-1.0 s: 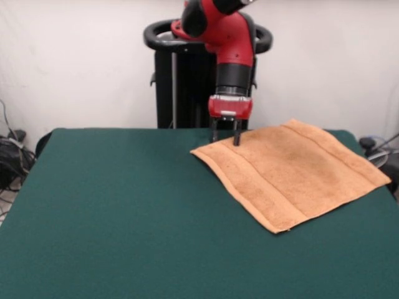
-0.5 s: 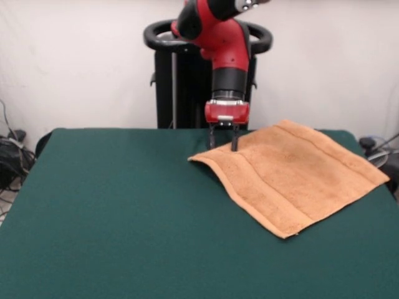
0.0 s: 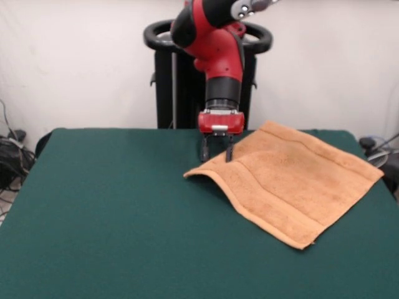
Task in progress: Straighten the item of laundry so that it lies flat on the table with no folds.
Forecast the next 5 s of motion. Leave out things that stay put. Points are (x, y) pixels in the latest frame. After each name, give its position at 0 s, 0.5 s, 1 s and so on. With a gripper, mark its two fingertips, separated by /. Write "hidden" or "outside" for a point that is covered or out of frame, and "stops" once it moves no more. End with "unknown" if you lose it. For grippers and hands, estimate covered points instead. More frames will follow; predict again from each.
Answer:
gripper: (225, 159)/(209, 158) (221, 165)/(205, 165) (221, 166)/(204, 165) (221, 166)/(204, 165) (221, 165)/(204, 165) (219, 165)/(202, 164) (218, 166)/(202, 164) (218, 167)/(202, 164) (218, 166)/(202, 163) (210, 151)/(197, 145) (209, 123)/(196, 116)

